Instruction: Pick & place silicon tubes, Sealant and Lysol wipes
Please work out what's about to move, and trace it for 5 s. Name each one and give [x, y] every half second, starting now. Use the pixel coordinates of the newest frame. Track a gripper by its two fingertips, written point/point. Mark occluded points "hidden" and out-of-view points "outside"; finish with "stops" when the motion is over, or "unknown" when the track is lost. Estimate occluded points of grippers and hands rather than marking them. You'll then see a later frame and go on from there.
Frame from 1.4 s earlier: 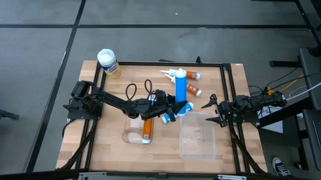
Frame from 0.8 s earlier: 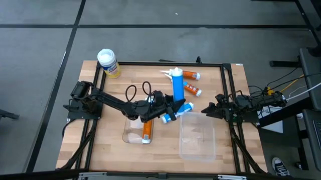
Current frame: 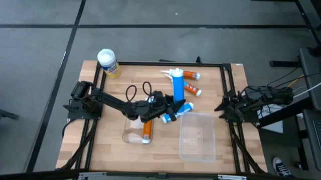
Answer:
blue silicone tube: [179, 91] [179, 92] [179, 93] [179, 94] [179, 95] [175, 100] [172, 106] [173, 106] [173, 106] [174, 107] [178, 111]
large clear plastic container: [198, 136] [194, 137] [191, 137] [185, 138] [180, 138] stops
robot's left gripper: [182, 95]/[186, 99] [183, 96]/[186, 100] [183, 96]/[186, 101] [183, 97]/[186, 101] [182, 99]/[186, 103] [178, 104]/[182, 108] [175, 109]/[179, 113] [177, 109]/[181, 114] [177, 109]/[180, 112] [177, 110]/[181, 113] [181, 116]/[185, 118]
robot's right gripper: [219, 118]/[215, 112] [223, 130]/[222, 124] [213, 132]/[214, 126] [195, 127]/[194, 122] [188, 115]/[189, 110] [199, 116]/[200, 109] [198, 115]/[201, 109] [196, 118]/[194, 110] [198, 120]/[196, 113] stops

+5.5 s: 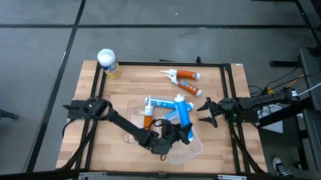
blue silicone tube: [184, 118] [184, 118] [183, 117] [183, 115] [183, 113] [185, 114] [187, 115] [188, 118] [189, 122] [190, 126] [191, 127]
blue silicone tube: [162, 103] [162, 103] [162, 103] [162, 103] [162, 103] [162, 101] [163, 98] [163, 96] [163, 97] [162, 99] [163, 100]
large clear plastic container: [180, 138] [180, 138] [180, 138] [180, 137] [180, 135] [181, 132] [182, 129] stops
robot's left gripper: [187, 121]/[192, 123] [186, 121]/[191, 124] [185, 121]/[190, 123] [183, 117]/[189, 119] [183, 114]/[189, 116] [185, 117]/[191, 118] [185, 117]/[192, 119] [186, 119]/[192, 120] [188, 125]/[194, 126] [188, 128]/[194, 129] [188, 126]/[194, 130]

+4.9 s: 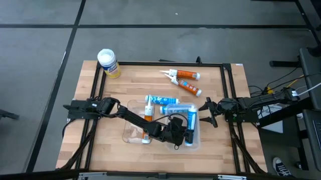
blue silicone tube: [191, 127] [193, 127] [196, 127] [192, 130] [186, 134] [181, 138] stops
blue silicone tube: [178, 109] [178, 106] [178, 104] [177, 105] [177, 107] [177, 109] [177, 113] stops
large clear plastic container: [183, 127] [184, 127] [185, 127] [185, 129] [185, 132] [184, 136] stops
robot's left gripper: [188, 127]/[194, 130] [190, 128]/[197, 134] [192, 128]/[196, 137] [193, 129]/[195, 139] [193, 124]/[196, 135] [192, 122]/[195, 133] [184, 118]/[187, 129] [173, 118]/[176, 130] [173, 113]/[176, 124] [172, 93]/[175, 104] [167, 88]/[169, 98]

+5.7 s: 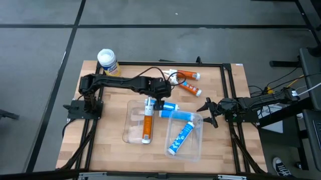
blue silicone tube: [162, 105] [162, 105] [162, 105] [162, 105] [162, 105] [162, 105] [162, 105] [161, 105] [161, 106] [162, 105] [162, 95]
small clear plastic container: [138, 122] [137, 122] [136, 123] [134, 124] stops
orange sealant tube: [147, 123] [146, 123] [144, 123] [142, 123] stops
robot's left gripper: [164, 92]/[164, 101] [165, 97]/[164, 105] [158, 100]/[159, 108] [145, 101]/[146, 110] [156, 97]/[155, 105] [157, 100]/[155, 109] [157, 100]/[155, 109] [157, 101]/[155, 110] [157, 104]/[156, 110] [157, 103]/[156, 108] [156, 93]/[157, 100]

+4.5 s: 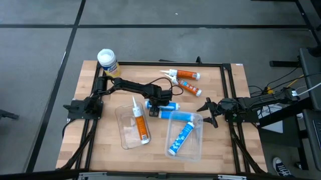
blue silicone tube: [162, 105] [162, 95] [165, 83] [177, 75] [184, 84] [183, 102] [182, 124] [183, 131] [185, 120] [190, 119] [187, 125]
blue silicone tube: [176, 116] [176, 116] [176, 116] [177, 115] [177, 113] [177, 110] [177, 109] [177, 109] [177, 110] [177, 112] [177, 113]
robot's left gripper: [157, 103]/[156, 108] [156, 93]/[157, 100] [160, 83]/[162, 89] [174, 78]/[177, 84] [183, 88]/[186, 94] [184, 108]/[184, 114] [182, 131]/[182, 137] [183, 137]/[182, 142] [180, 123]/[183, 129] [187, 123]/[191, 129] [183, 130]/[188, 135]

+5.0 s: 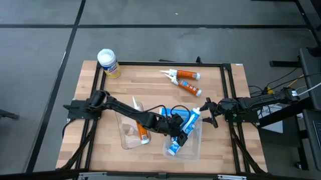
blue silicone tube: [187, 125] [185, 125] [183, 126] [182, 127] [181, 130] [181, 133] [180, 135] stops
robot's left gripper: [183, 130]/[188, 135] [180, 129]/[185, 134] [180, 130]/[184, 135] [177, 129]/[182, 134] [175, 136]/[180, 141] [176, 137]/[181, 142] [176, 135]/[182, 141] [179, 133]/[186, 139] [191, 129]/[196, 137] [176, 104]/[178, 113] [161, 85]/[160, 95]

